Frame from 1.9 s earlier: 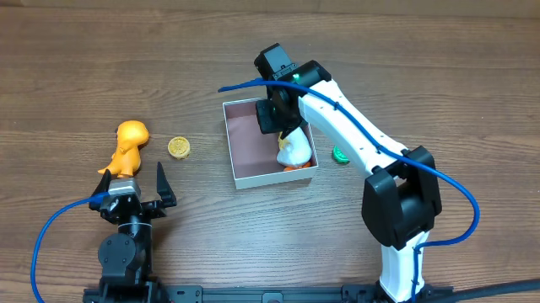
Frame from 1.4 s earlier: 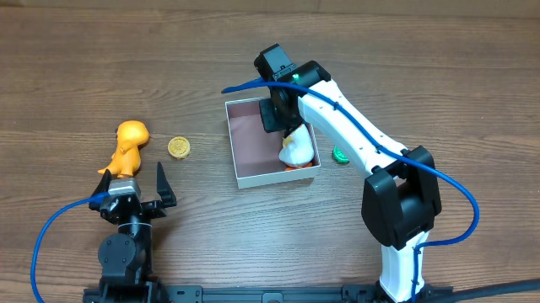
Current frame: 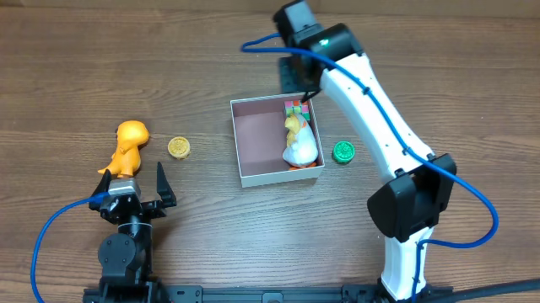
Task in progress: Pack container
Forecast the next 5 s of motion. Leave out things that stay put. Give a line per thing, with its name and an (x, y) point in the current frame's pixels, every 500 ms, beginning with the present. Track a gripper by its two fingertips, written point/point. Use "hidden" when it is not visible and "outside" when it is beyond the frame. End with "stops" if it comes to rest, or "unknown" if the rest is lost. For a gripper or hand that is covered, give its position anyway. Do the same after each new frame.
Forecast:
robot's right gripper: (304, 81)/(306, 80) (368, 108)/(368, 108) (338, 141)/(338, 141) (338, 154)/(338, 154) (328, 156)/(328, 156) (323, 162)/(323, 162) (317, 161)/(317, 161) (318, 154)/(318, 154) (354, 130)/(361, 132) (332, 115)/(370, 123) (337, 125)/(370, 138)

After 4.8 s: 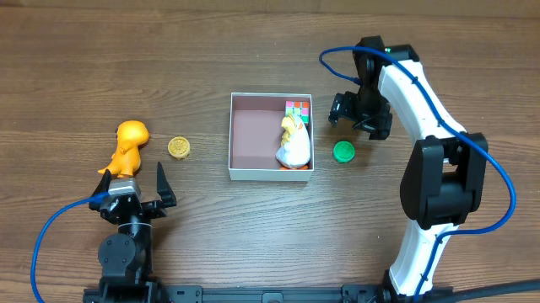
robot's right gripper: (335, 126)/(369, 137) (340, 134)/(372, 147) (319, 148)/(357, 156) (336, 144)/(374, 154) (328, 123)/(346, 127) (327, 111)/(327, 111) (319, 106)/(319, 106) (310, 104)/(310, 104) (302, 103)/(302, 103) (326, 106)/(326, 106) (363, 114)/(363, 114)

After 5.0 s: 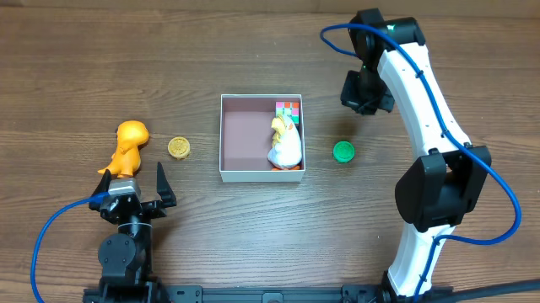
robot's right gripper: (363, 114)/(363, 114) (364, 125)/(364, 125) (372, 127)/(383, 131) (346, 132)/(380, 144) (339, 147)/(372, 157) (333, 145)/(366, 153) stops

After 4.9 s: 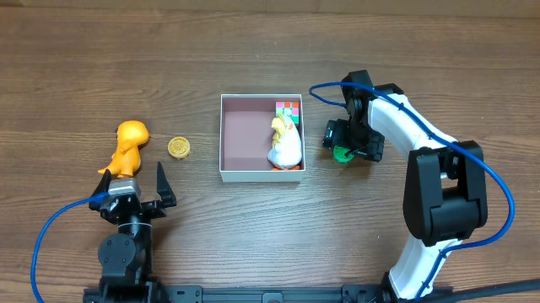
robot's right gripper: (331, 149)/(365, 157) (329, 145)/(363, 153) (329, 149)/(363, 157) (328, 149)/(362, 157) (330, 152)/(364, 159) (330, 154)/(363, 159) (319, 156)/(352, 159) (321, 155)/(352, 157) (323, 152)/(350, 154) stops

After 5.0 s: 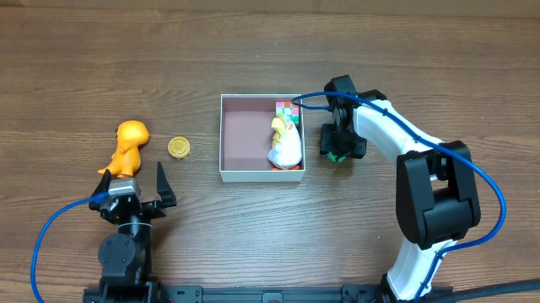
green round disc: (337, 151) (338, 153) (340, 154) (342, 136) (338, 96) (303, 97) hidden hidden hidden (253, 119) (253, 120)
robot's right gripper: (328, 153)/(348, 155) (330, 155)/(348, 156) (332, 155)/(350, 157) (334, 134)/(353, 136) (330, 86)/(352, 88) (280, 97)/(302, 94) (247, 95)/(269, 91) (242, 104)/(263, 100) (243, 118)/(262, 113) (240, 118)/(259, 113) (242, 125)/(260, 120)

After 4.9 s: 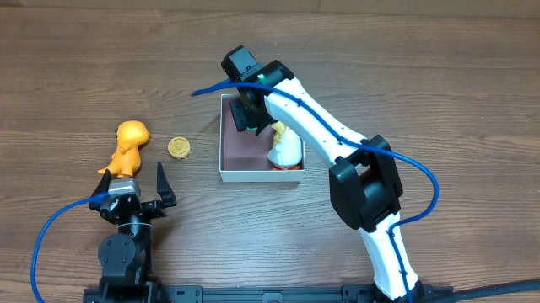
robot's right gripper: (241, 124)/(260, 118) (244, 123)/(263, 118) (244, 123)/(266, 117) (243, 118)/(268, 112) (235, 87)/(249, 84) (239, 82)/(240, 82) (247, 105)/(247, 105) (245, 110)/(245, 110) (249, 120)/(249, 120) stops

